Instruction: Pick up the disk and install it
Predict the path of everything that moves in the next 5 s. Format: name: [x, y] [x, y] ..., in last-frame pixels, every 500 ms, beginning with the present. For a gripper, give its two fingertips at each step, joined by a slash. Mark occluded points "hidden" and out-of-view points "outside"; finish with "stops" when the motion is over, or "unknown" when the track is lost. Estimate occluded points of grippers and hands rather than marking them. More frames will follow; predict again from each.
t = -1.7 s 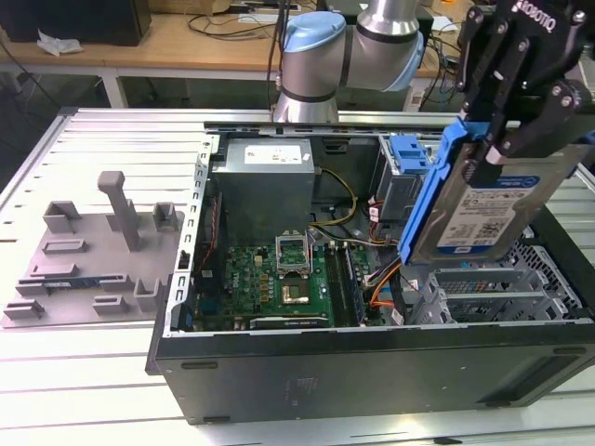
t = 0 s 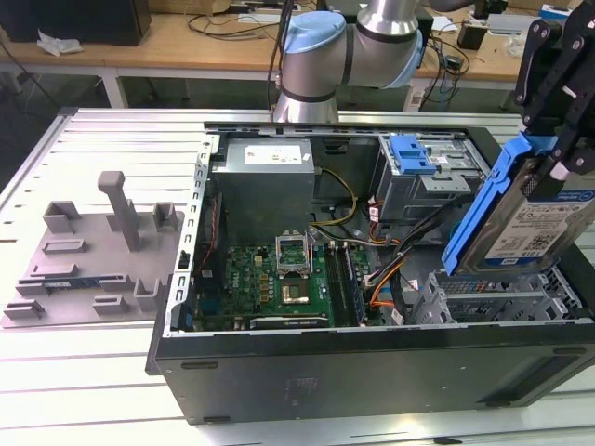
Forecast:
hard drive in blue caddy: [535, 209] [535, 210] [534, 211] [534, 213] [533, 215] [532, 217] [531, 219] [530, 222] [528, 225] [527, 227] [522, 236]
gripper: [518, 170]/[535, 193] [518, 171]/[535, 194] [517, 173]/[534, 196] [517, 175]/[534, 199] [516, 177]/[533, 201] [515, 178]/[532, 202] [515, 180]/[531, 204] [514, 182]/[531, 206] [514, 184]/[530, 208] [513, 186]/[530, 209] [507, 199]/[522, 222]

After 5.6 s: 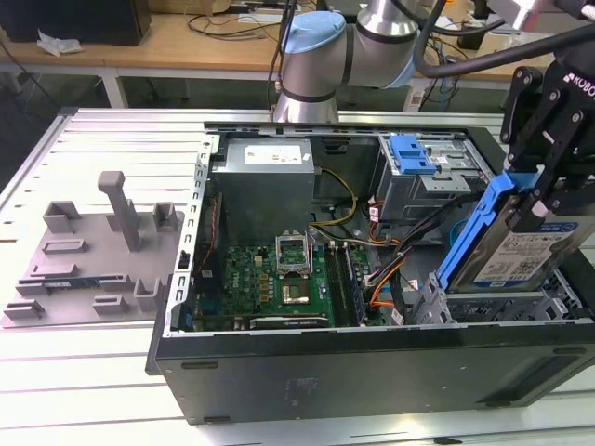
hard drive in blue caddy: [520, 239] [517, 243] [513, 249] [508, 255] [503, 261] [497, 269] [489, 279] [481, 289] [473, 299] [467, 307] [467, 307]
gripper: [505, 203]/[520, 226] [503, 206]/[518, 230] [501, 212]/[515, 236] [497, 220]/[511, 244] [495, 228]/[508, 252] [493, 229]/[510, 259] [492, 225]/[512, 261] stops

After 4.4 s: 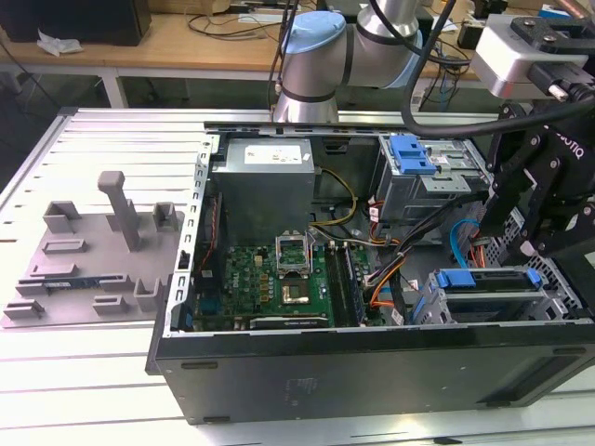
gripper: [492, 225]/[512, 262] [491, 225]/[512, 260] [477, 203]/[497, 233] [486, 191]/[506, 218] [508, 186]/[529, 213] [520, 199]/[544, 224] [533, 205]/[557, 230] [519, 197]/[539, 219] [508, 188]/[527, 207] [503, 196]/[521, 215] [498, 195]/[516, 213]

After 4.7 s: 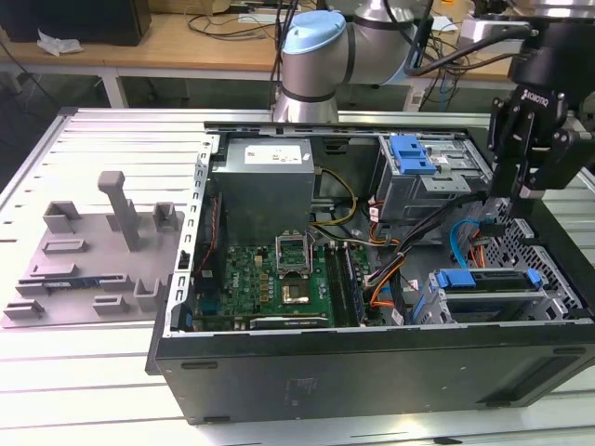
gripper: [501, 196]/[519, 215] [497, 194]/[515, 211] [495, 197]/[513, 212] [493, 200]/[511, 215] [494, 205]/[508, 217] [496, 211]/[506, 220] [496, 214]/[506, 223] [497, 215]/[507, 223] [494, 216]/[505, 225] [493, 219]/[503, 228] [492, 221]/[502, 229]

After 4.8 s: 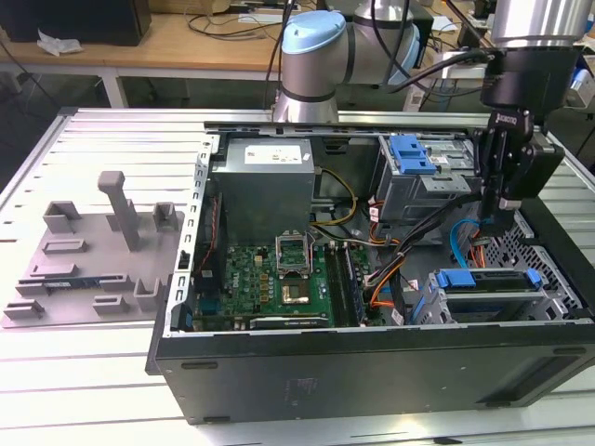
gripper: [492, 220]/[503, 229] [492, 221]/[502, 230] [492, 222]/[502, 230] [495, 226]/[498, 228] [495, 226]/[498, 228] [497, 227]/[499, 229] [498, 225]/[500, 227] [502, 232]/[504, 235] [502, 230]/[504, 234] [506, 231]/[509, 234] [508, 232]/[510, 236]

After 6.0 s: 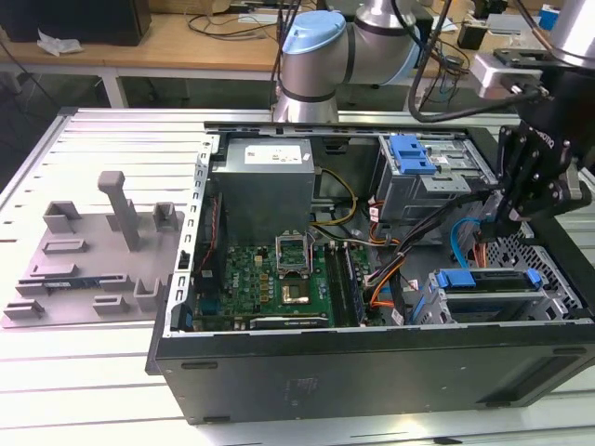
red-orange power cable with black connector: [484, 250] [485, 250] [488, 252] [492, 253] [493, 254] stops
gripper: [505, 225]/[507, 229] [508, 231]/[510, 235] [514, 239]/[516, 243] [518, 245]/[521, 250] [520, 248]/[523, 253] [520, 248]/[523, 253] [524, 250]/[526, 254] [524, 252]/[527, 257] stops

